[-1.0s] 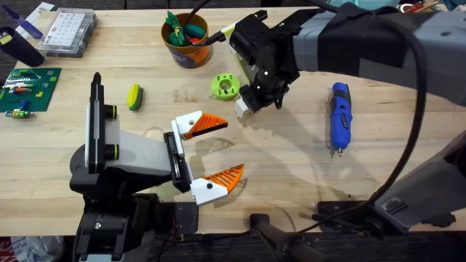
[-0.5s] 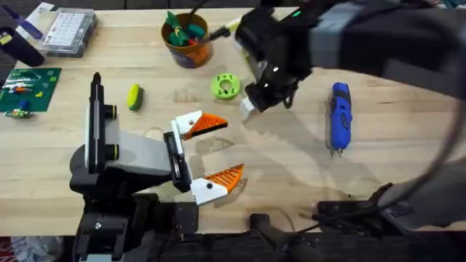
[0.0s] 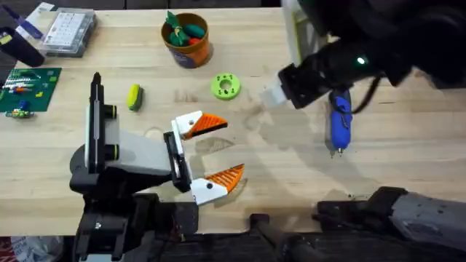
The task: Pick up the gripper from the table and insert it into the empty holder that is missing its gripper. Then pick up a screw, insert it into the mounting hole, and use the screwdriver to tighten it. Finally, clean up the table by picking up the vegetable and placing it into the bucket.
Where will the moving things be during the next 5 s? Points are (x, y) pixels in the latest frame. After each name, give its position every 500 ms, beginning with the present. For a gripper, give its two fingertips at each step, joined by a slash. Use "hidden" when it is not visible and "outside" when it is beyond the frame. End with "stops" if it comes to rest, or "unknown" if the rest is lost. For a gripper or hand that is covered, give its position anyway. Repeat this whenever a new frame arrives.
robot's left gripper: (228, 126)/(243, 166) (227, 125)/(243, 164) (223, 120)/(242, 157) (221, 117)/(241, 153) stops
robot's right gripper: (269, 97)/(288, 86) (252, 101)/(268, 91) (238, 106)/(252, 95) (223, 92)/(236, 81) (221, 98)/(233, 87) (220, 94)/(230, 85) (219, 96)/(226, 90) (222, 93)/(222, 93) (223, 94)/(223, 94) (217, 76)/(217, 76) (215, 56)/(215, 56)

